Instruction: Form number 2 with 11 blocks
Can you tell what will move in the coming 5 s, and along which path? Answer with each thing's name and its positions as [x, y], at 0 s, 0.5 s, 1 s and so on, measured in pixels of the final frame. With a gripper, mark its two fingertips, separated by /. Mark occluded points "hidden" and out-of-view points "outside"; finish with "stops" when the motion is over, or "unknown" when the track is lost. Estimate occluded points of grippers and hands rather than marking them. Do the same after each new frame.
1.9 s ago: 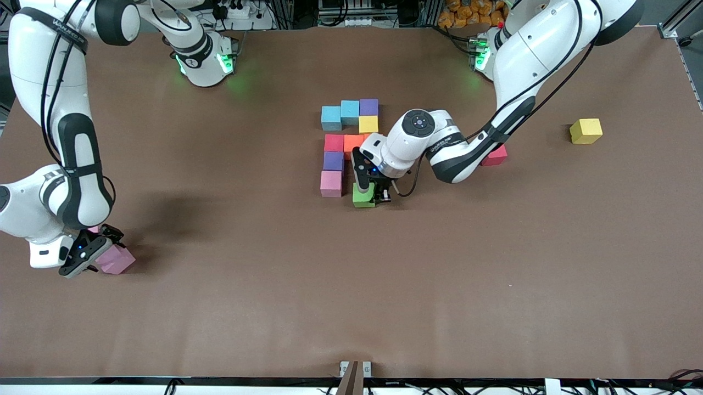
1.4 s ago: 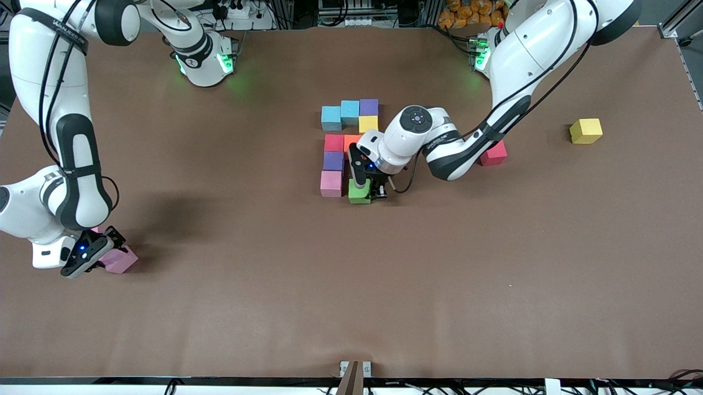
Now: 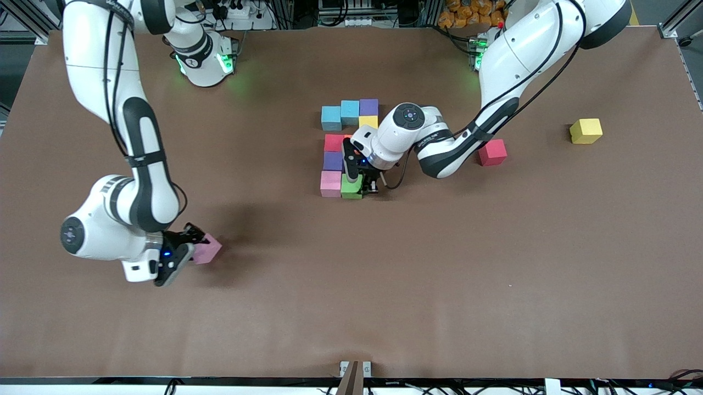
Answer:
pink block: [205, 249] [233, 243] [252, 238] [256, 237] [260, 237] [266, 232] [269, 233] [309, 216] [349, 198] [374, 186] [373, 183]
robot's left gripper: [357, 179]/[360, 193] [356, 177]/[360, 194] [357, 172]/[362, 197] [356, 174]/[362, 199] [353, 169]/[359, 194] [355, 165]/[362, 191] [379, 161]/[391, 188] [436, 175]/[458, 202] [490, 181]/[522, 206] [509, 191]/[544, 213] [543, 199]/[584, 216]
robot's right gripper: [196, 257]/[207, 242] [226, 252]/[235, 235] [244, 248]/[253, 231] [251, 244]/[261, 227] [251, 246]/[260, 229] [259, 241]/[267, 223] [263, 242]/[268, 223] [306, 231]/[308, 211] [362, 206]/[362, 187] [375, 192]/[374, 176] [374, 189]/[373, 173]

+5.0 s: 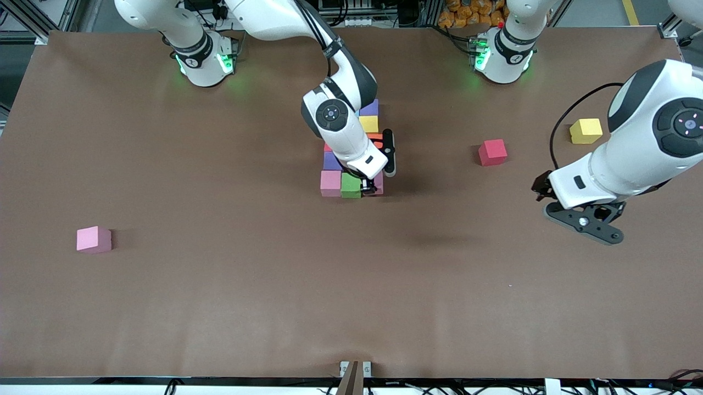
robot's left gripper: [541, 199]/[582, 216] [556, 194]/[602, 206] [569, 184]/[615, 192] [579, 180]/[626, 186] [582, 181]/[629, 186] [587, 180]/[635, 185] [602, 174]/[651, 177] [612, 162]/[662, 165] [616, 143]/[666, 145] [600, 135]/[650, 136] [599, 130]/[649, 131]
robot's right gripper: [374, 189]/[373, 173] [374, 190]/[374, 173] [373, 192]/[373, 176] [372, 193]/[372, 177] [370, 198]/[370, 173] [369, 198]/[369, 171] [342, 189]/[348, 158] [224, 209]/[251, 181] [83, 178]/[126, 164] outside/[27, 152] outside/[40, 152]

